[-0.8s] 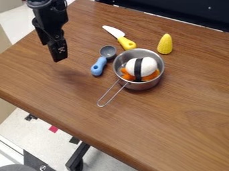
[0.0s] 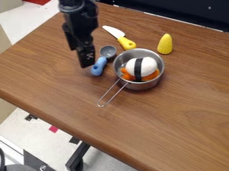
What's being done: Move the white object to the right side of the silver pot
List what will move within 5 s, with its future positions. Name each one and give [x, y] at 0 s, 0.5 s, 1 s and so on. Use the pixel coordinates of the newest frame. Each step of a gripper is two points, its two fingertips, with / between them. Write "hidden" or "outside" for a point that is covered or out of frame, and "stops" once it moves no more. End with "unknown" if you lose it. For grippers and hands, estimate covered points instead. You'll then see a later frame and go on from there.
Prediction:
white and orange plush sushi: [140, 69] [140, 69] [140, 69] [140, 69] [139, 70] [138, 69] [137, 68] [130, 54] [141, 43] [168, 48] [200, 65]
black robot gripper: [88, 66]/[74, 49] [112, 67]/[100, 50] [136, 75]/[124, 57] [140, 76]/[128, 59] [144, 77]/[132, 60] [147, 78]/[135, 62] [145, 77]/[134, 61] [138, 61]/[125, 48] [151, 50]/[134, 39] [179, 54]/[160, 45] [211, 71]/[190, 62]

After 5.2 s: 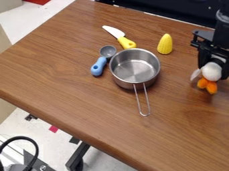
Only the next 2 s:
white and orange plush sushi: [212, 73] [213, 81] [209, 80] stops
black robot gripper: [224, 78]/[202, 69] [228, 78]/[197, 69] [219, 71]/[186, 65] [214, 54]/[181, 50] [196, 36]/[164, 33]

